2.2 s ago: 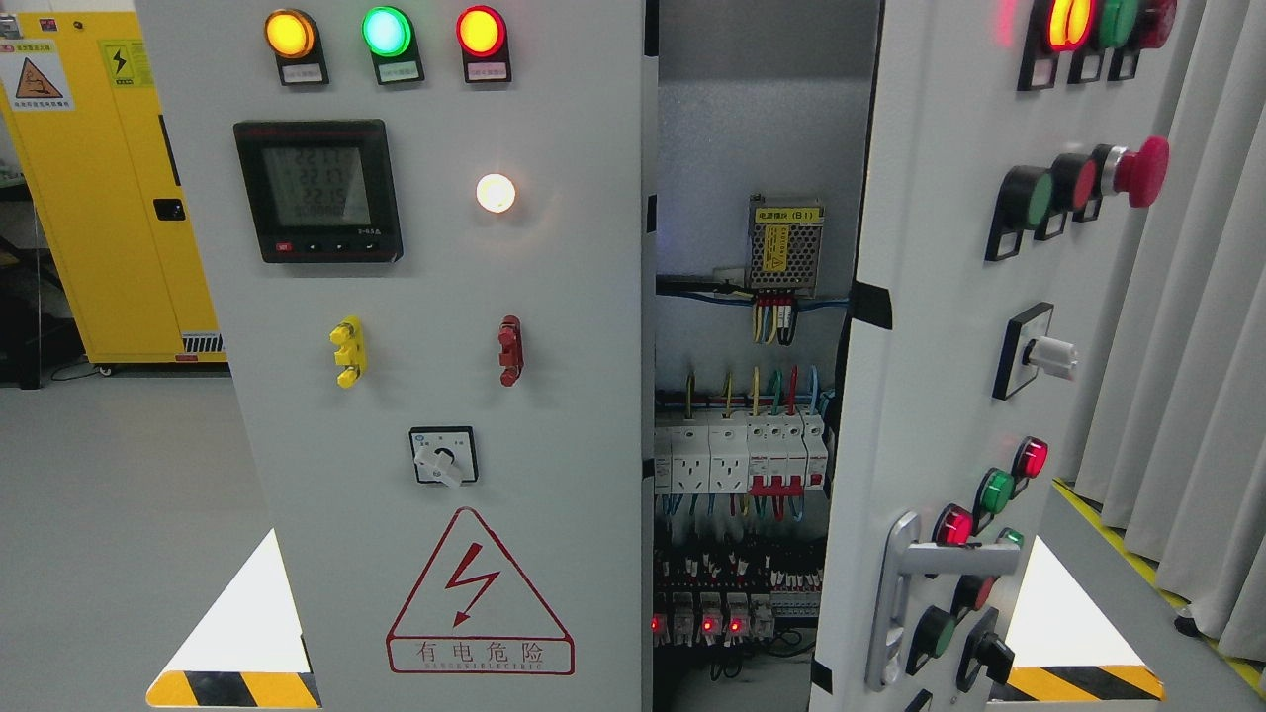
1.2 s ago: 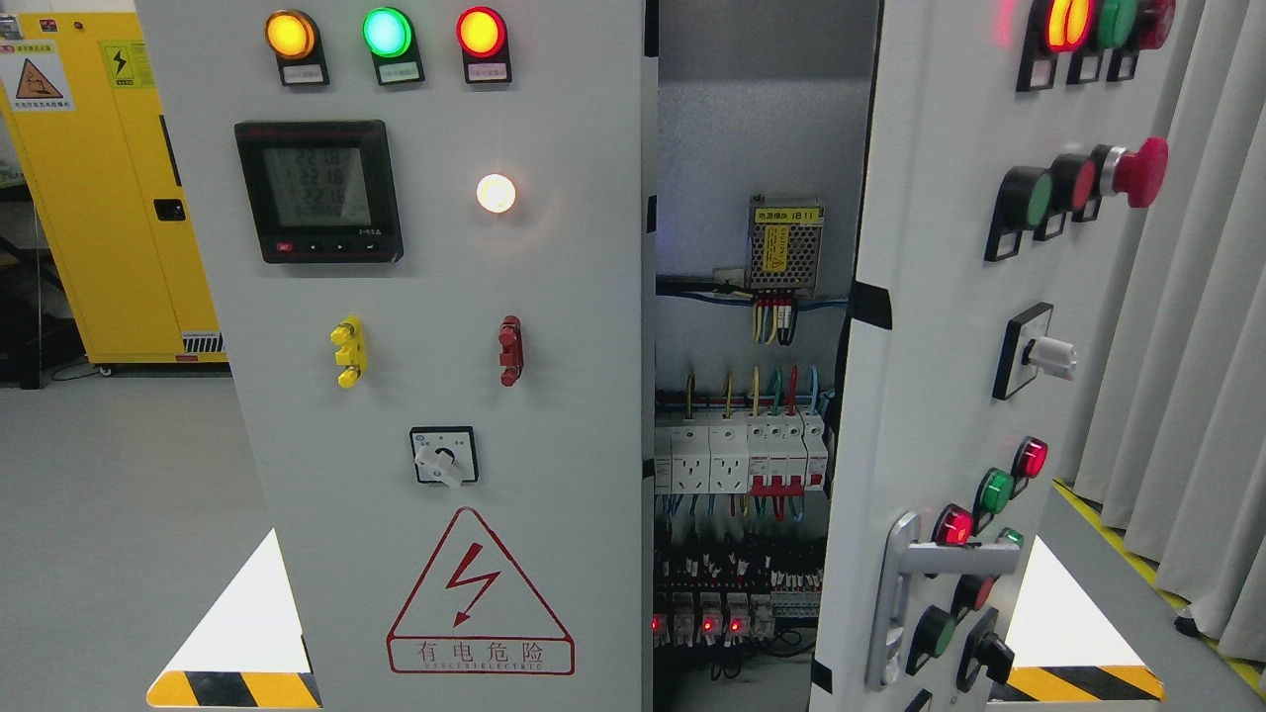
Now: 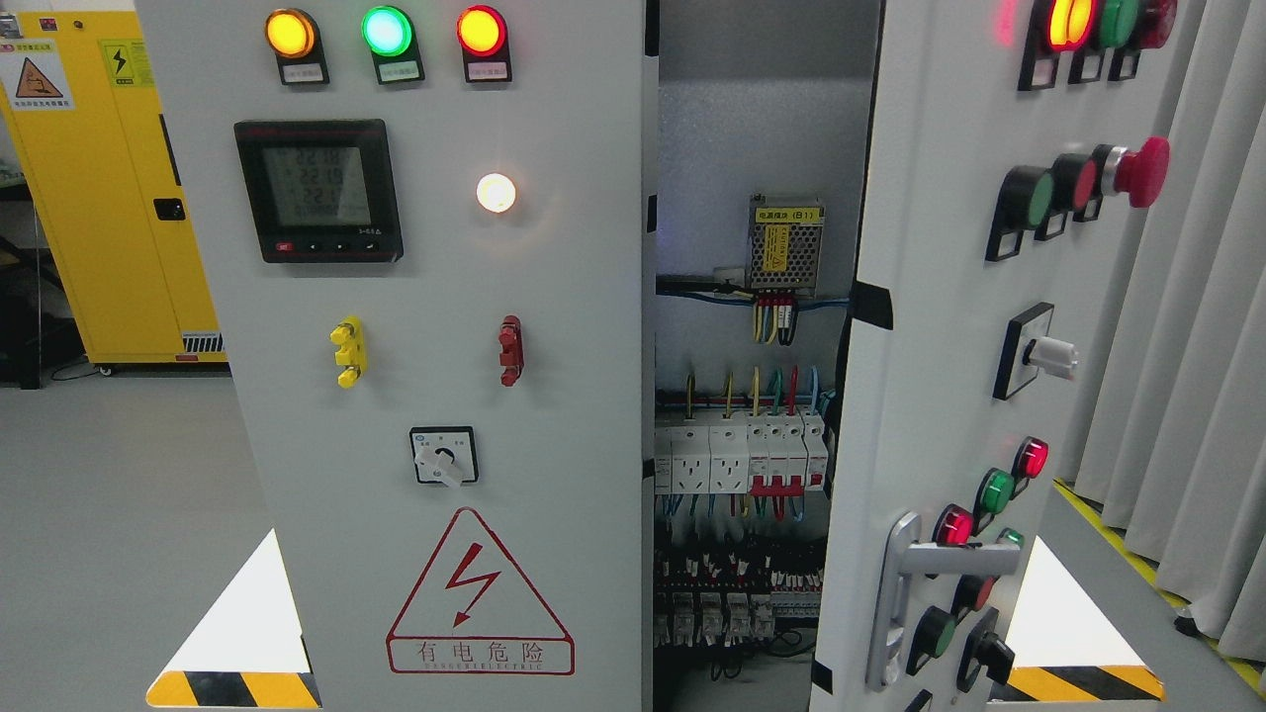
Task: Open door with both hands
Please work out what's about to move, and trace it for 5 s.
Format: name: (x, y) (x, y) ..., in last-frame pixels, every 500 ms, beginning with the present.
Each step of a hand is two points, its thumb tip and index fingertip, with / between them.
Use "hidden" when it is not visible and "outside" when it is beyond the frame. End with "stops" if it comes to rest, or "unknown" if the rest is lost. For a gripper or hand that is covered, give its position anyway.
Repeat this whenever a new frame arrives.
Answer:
grey cabinet door with push buttons and handle: (979, 332) (979, 332) (979, 332) (979, 332) (979, 332) (979, 332) (979, 332) (979, 332) (1026, 336) (1085, 346) (1116, 355)
left robot hand: outside outside outside (481, 619)/(616, 623) (528, 479)/(670, 477) (587, 379)/(735, 370) (666, 343)/(820, 325) (745, 358)/(881, 342) (831, 373)/(971, 358) (902, 383)/(1047, 364) (1014, 406)/(1129, 377)

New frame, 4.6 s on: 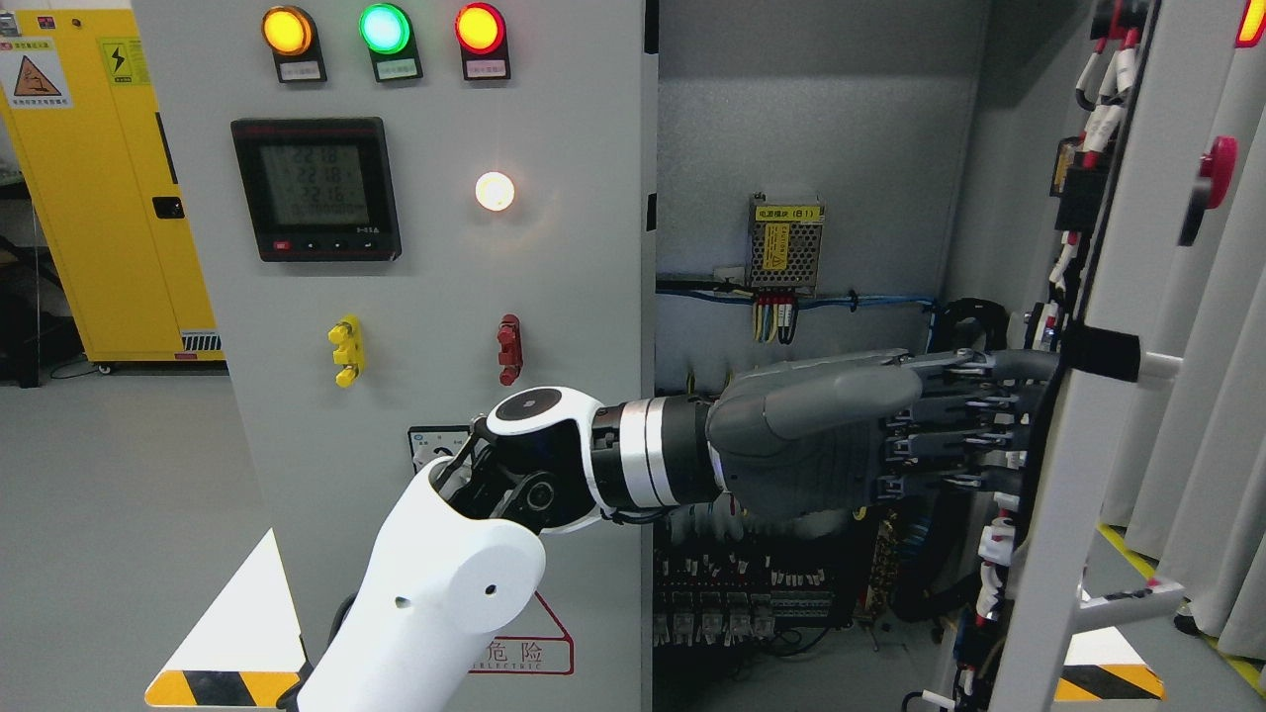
grey cabinet door with push buttons and handle: (1098, 348) (1122, 357) (1146, 366) (1163, 376) stops
left robot hand: (918, 386)/(1064, 366) (1042, 412)/(1147, 380) (1166, 438)/(1230, 394) (1263, 488)/(1264, 415) (1264, 534)/(1264, 445) (1248, 475)/(1264, 416) outside outside outside outside outside

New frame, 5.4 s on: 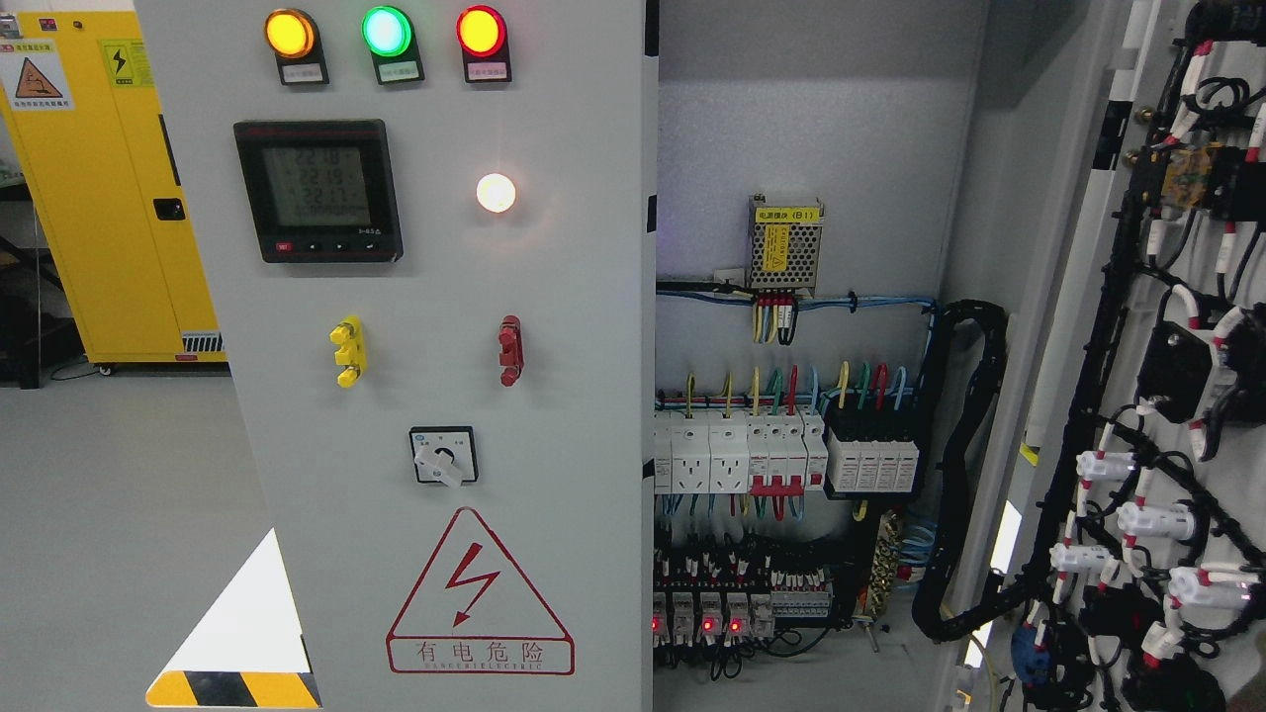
right robot hand: outside outside outside outside outside outside outside (692, 550)/(742, 453) (674, 493)/(728, 405) (659, 458)/(713, 377) (658, 436)/(703, 363)

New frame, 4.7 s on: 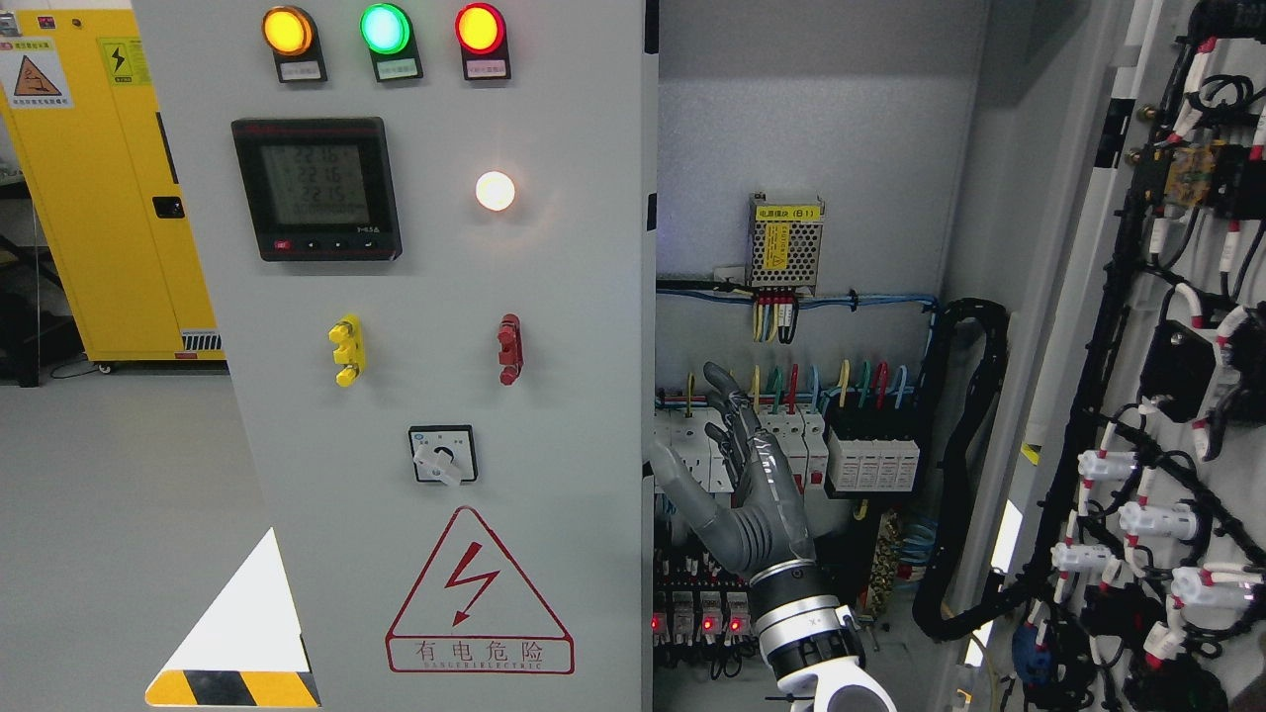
right robot hand: (655, 445)/(708, 368) (660, 429)/(700, 359) (663, 420)/(689, 354) (664, 422)/(673, 354) (669, 416)/(656, 356) (672, 409)/(643, 354) (671, 394)/(641, 342) (671, 405)/(629, 346) (686, 397)/(635, 341) (697, 390)/(637, 336) (698, 404)/(630, 343)

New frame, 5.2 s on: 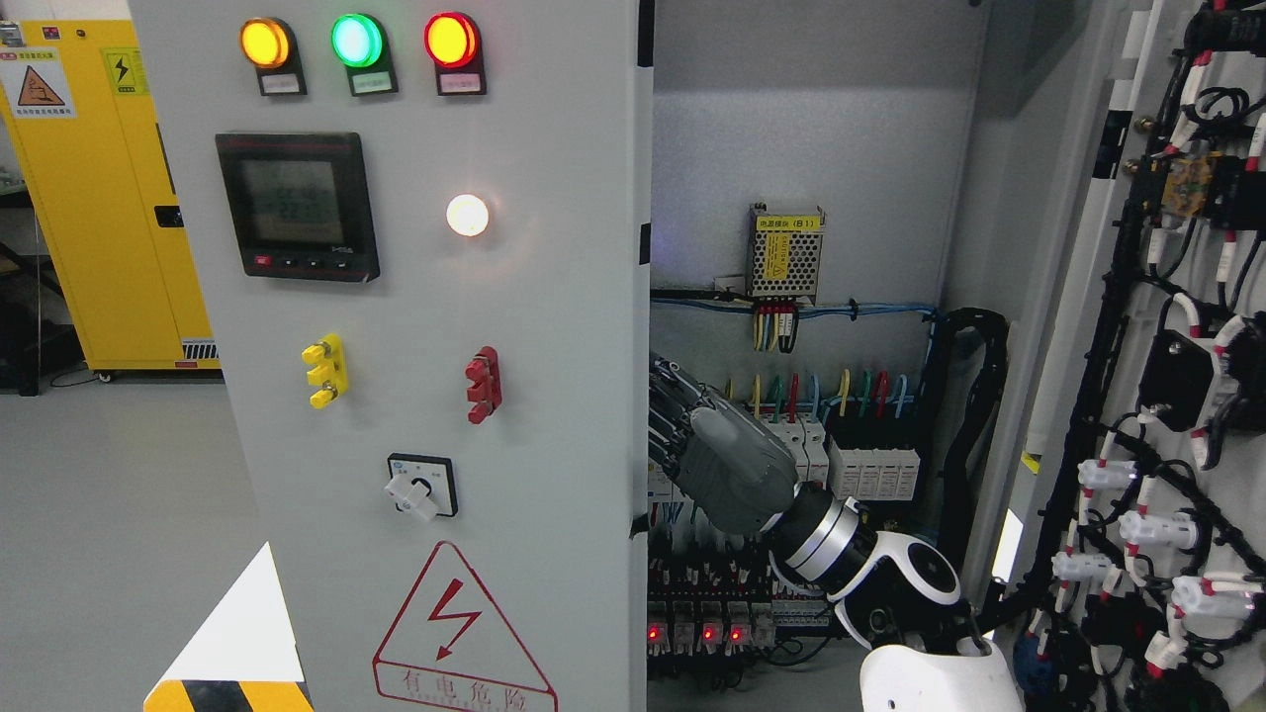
grey cabinet door with meter and warning sign: (413, 350) (283, 352) (114, 385) (108, 386) stops
right robot hand: (696, 415)/(625, 350) (714, 421)/(619, 352) (665, 500)/(566, 427) (543, 613)/(441, 539) (423, 705)/(322, 645) (336, 710)/(243, 704) outside outside outside outside outside

